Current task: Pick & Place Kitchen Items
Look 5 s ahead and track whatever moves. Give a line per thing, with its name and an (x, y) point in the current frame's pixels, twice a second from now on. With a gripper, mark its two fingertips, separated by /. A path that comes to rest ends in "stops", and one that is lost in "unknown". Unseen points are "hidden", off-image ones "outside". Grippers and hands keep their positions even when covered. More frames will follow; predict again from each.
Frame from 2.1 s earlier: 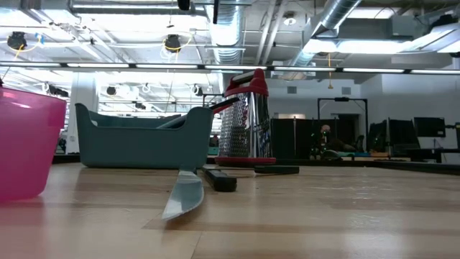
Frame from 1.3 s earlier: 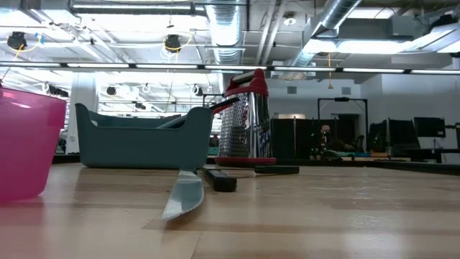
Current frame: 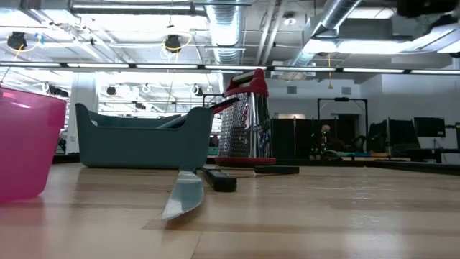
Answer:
robot's right gripper: outside/(400, 13) outside outside outside outside outside outside/(446, 41) (283, 68)/(275, 71) (271, 112)/(258, 109) (281, 140)/(267, 135) (282, 177)/(269, 168)

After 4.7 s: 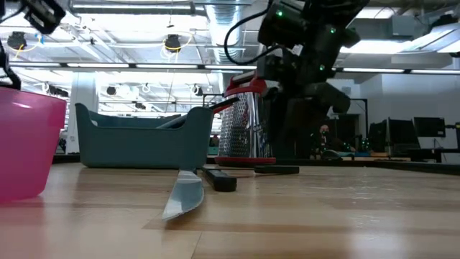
slim black-handled knife: (253, 170) (263, 171) (275, 172) (282, 169) (272, 126) (258, 101) (299, 94) (338, 72) (371, 44) (392, 28) hidden
large knife with steel bolster: (185, 191) (185, 191) (218, 186) (221, 185) stops
robot's left gripper: outside outside outside outside outside outside outside (70, 29)/(70, 28) (77, 31)/(76, 30) (76, 25)/(75, 24) outside
robot's right gripper: (280, 148)/(267, 142) (283, 183)/(271, 174) (283, 172)/(281, 171) (285, 169)/(284, 168) (268, 125)/(268, 125) (259, 98)/(259, 99) (297, 95)/(298, 97) (327, 87)/(328, 90) (418, 28)/(416, 35) outside outside

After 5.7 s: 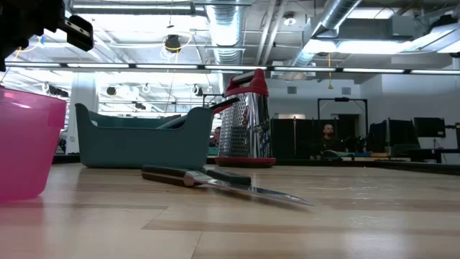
robot's left gripper: outside outside outside outside outside (71, 23)/(71, 23) (71, 22)/(70, 22) (75, 22)/(75, 22) (92, 36)/(92, 35) (95, 38)/(95, 38) (95, 38)/(95, 37)
robot's right gripper: outside outside outside outside outside outside outside/(341, 21) (213, 92)/(239, 108) (206, 127)/(236, 139) (178, 112)/(207, 127) (165, 104)/(191, 121)

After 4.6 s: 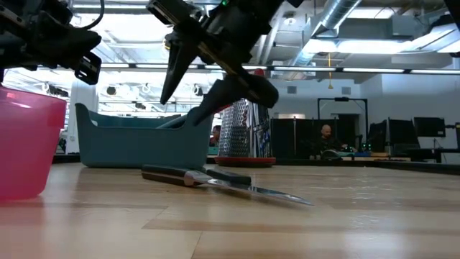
knife with riveted black handle: (221, 176) (221, 176) (221, 176) (221, 176) (221, 176) (224, 173) (230, 173) hidden hidden hidden hidden
robot's left gripper: (96, 39)/(96, 39) (95, 37)/(95, 37) (96, 34)/(95, 34) (101, 35)/(100, 35) (102, 35)/(102, 35) stops
robot's right gripper: (163, 100)/(191, 119) (165, 104)/(191, 121) (170, 114)/(196, 130) (197, 138)/(224, 149) (210, 151)/(236, 158) (209, 185)/(235, 188) (235, 186)/(238, 186) (246, 114)/(250, 116) outside outside outside

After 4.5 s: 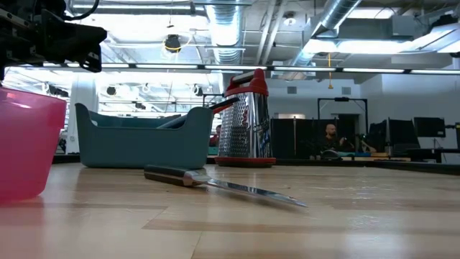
robot's right gripper: outside outside outside outside outside outside outside outside outside outside/(182, 25) (159, 97)/(160, 97)

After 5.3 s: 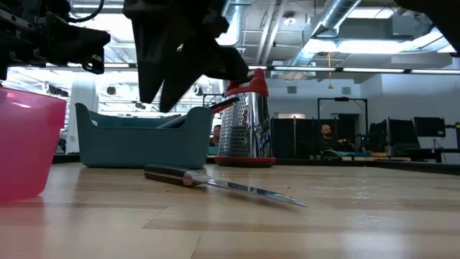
large knife with steel bolster: (221, 185) (221, 185) (221, 185) (227, 184) (248, 181) (247, 161) (238, 84) hidden hidden hidden hidden
robot's left gripper: (106, 36)/(106, 36) (108, 39)/(107, 39) (108, 38)/(107, 38) (108, 39)/(108, 39) (108, 37)/(108, 37) outside outside stops
robot's right gripper: (147, 99)/(160, 106) (148, 108)/(177, 118) (147, 148)/(179, 151) (157, 179)/(191, 177) (186, 185)/(194, 184) (187, 166)/(195, 166) (175, 86)/(183, 88) outside outside outside outside

